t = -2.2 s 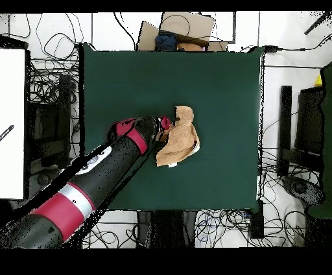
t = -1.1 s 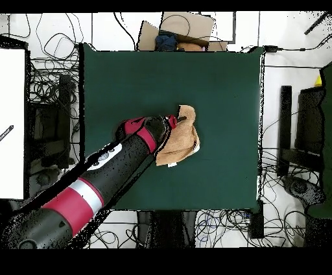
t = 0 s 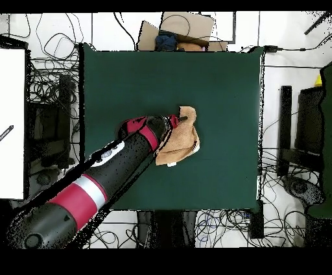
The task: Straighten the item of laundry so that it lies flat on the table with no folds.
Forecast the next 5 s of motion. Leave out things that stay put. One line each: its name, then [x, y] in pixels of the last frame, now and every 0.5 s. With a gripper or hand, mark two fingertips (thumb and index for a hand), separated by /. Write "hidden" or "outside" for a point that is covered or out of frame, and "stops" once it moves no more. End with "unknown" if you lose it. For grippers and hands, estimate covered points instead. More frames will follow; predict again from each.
tan towel: [181, 139] [181, 139] [180, 139] [179, 139] [179, 139] [178, 139] [178, 139] [176, 137] [175, 136] [174, 137] [170, 140]
robot gripper: [187, 118]/[186, 119] [186, 118]/[185, 120] [185, 119]/[183, 121] [184, 119]/[183, 120] [182, 120]/[181, 121] [180, 120]/[179, 121] [179, 119]/[178, 121] [173, 117]/[172, 118] [170, 115]/[169, 116] [167, 118]/[166, 120] [160, 126]/[159, 127]

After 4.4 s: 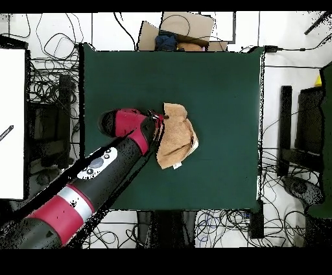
tan towel: [174, 136] [171, 140] [169, 142] [169, 142] [168, 142] [168, 142] [167, 141] [164, 140] [156, 138] [148, 136] [141, 134]
robot gripper: [169, 117]/[168, 118] [162, 124]/[161, 126] [157, 129]/[156, 131] [158, 129]/[157, 131] [158, 128]/[157, 130] [158, 128]/[157, 129] [158, 126]/[157, 127] [155, 124]/[154, 125] [147, 121]/[146, 122] [139, 118]/[138, 119] [131, 116]/[130, 117]

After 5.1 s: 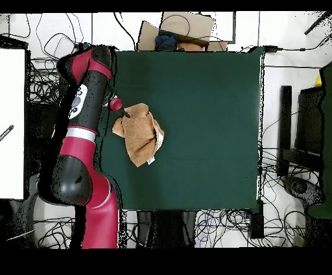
tan towel: [139, 133] [135, 133] [132, 133] [129, 133] [127, 133] [125, 133] [123, 133] [121, 133] [120, 134] stops
robot gripper: [130, 116]/[129, 117] [125, 116]/[124, 117] [123, 116]/[122, 117] [119, 117]/[118, 118] [115, 117]/[114, 118] [113, 117]/[112, 118] [113, 117]/[112, 118] [110, 118]/[109, 119] [107, 120]/[106, 121] [107, 123]/[106, 124] [107, 124]/[106, 125]

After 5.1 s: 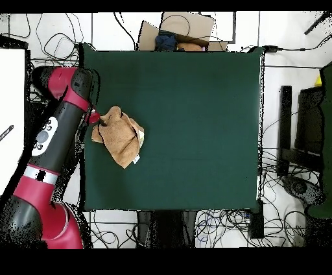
tan towel: [119, 136] [119, 135] [120, 135] [119, 133] [118, 126] [121, 119] [127, 118] [129, 118] [130, 119] [133, 119] [133, 120]
small yellow object: [320, 81] [320, 81] [320, 81] [320, 81] [320, 81] [320, 81] [320, 81] [319, 79] [319, 74] [305, 24] hidden
robot gripper: [107, 125]/[106, 126] [107, 126]/[106, 127] [109, 126]/[108, 127] [113, 125]/[112, 126] [120, 122]/[119, 123] [131, 119]/[130, 120] [143, 117]/[142, 118] [151, 118]/[150, 119] [160, 119]/[159, 121] [161, 126]/[160, 128] [159, 131]/[158, 133]
human hand: outside outside outside outside outside outside [327, 47]/[330, 50] [321, 58]/[325, 61] [317, 70]/[320, 74] [299, 20]/[307, 25] outside

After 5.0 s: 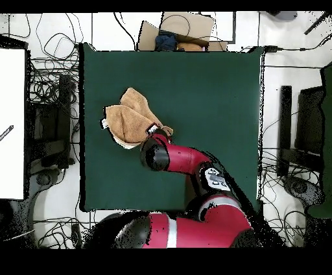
tan towel: [133, 120] [132, 120] [128, 120] [127, 119] [128, 120] [130, 121] [130, 121] [132, 121] [134, 123] [135, 128] [138, 137]
robot gripper: [159, 131]/[158, 133] [155, 134]/[154, 136] [150, 135]/[149, 137] [148, 136]/[147, 137] [150, 137]/[149, 139] [149, 141]/[148, 142] [147, 141]/[146, 142] [146, 143]/[145, 145] [142, 149]/[141, 151] [138, 156]/[137, 157] [139, 167]/[137, 168]

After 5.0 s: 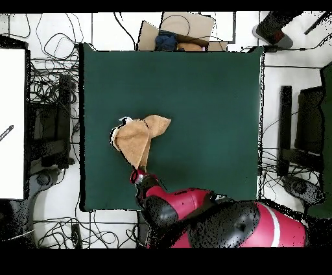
tan towel: [138, 137] [143, 146] [142, 153] [142, 155] [143, 156] [143, 156] [144, 156] [145, 157] [145, 157] [147, 155] [148, 154]
robot gripper: [139, 167]/[137, 168] [142, 179]/[140, 180] [145, 188]/[144, 188] [149, 189]/[147, 189] [150, 189]/[148, 190] [150, 190]/[149, 190] [155, 189]/[153, 189] [160, 189]/[158, 190] [163, 186]/[162, 187] [169, 181]/[168, 182] [173, 175]/[172, 177]

